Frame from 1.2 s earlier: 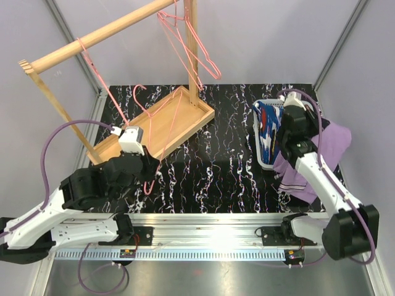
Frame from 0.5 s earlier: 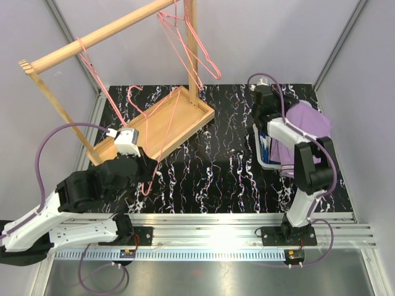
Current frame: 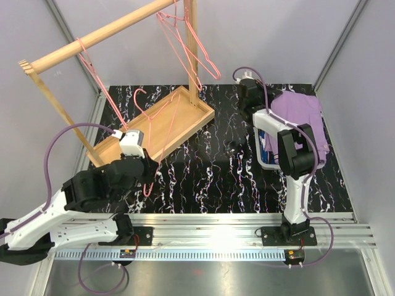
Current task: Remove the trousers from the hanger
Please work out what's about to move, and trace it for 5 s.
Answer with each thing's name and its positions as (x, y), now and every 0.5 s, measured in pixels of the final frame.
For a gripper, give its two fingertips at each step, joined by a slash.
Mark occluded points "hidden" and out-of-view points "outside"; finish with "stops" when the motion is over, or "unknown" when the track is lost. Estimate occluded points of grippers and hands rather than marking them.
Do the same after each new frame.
purple trousers: (297, 126) (292, 126) (289, 129) (288, 130) stops
pink wire hanger: (157, 134) (157, 134) (147, 127) (144, 122) (142, 113) (145, 79) (124, 74) (118, 81) (118, 82) stops
robot's left gripper: (157, 163)/(157, 163) (156, 164)/(156, 164) (148, 156)/(148, 156) (146, 154)/(146, 154) (144, 146)/(144, 146) (152, 117)/(152, 117) (135, 103)/(136, 103) (121, 104)/(121, 104) (131, 107)/(137, 104) (116, 111)/(138, 101) (77, 138)/(107, 134)
robot's right gripper: (281, 92)/(281, 92) (271, 100)/(273, 98) (263, 112)/(268, 111) (261, 117)/(268, 116) (264, 90)/(282, 90) (266, 98)/(289, 99) (268, 118)/(290, 115) (261, 136)/(281, 133) (262, 141)/(282, 137) (273, 144)/(296, 141) (302, 154)/(331, 156)

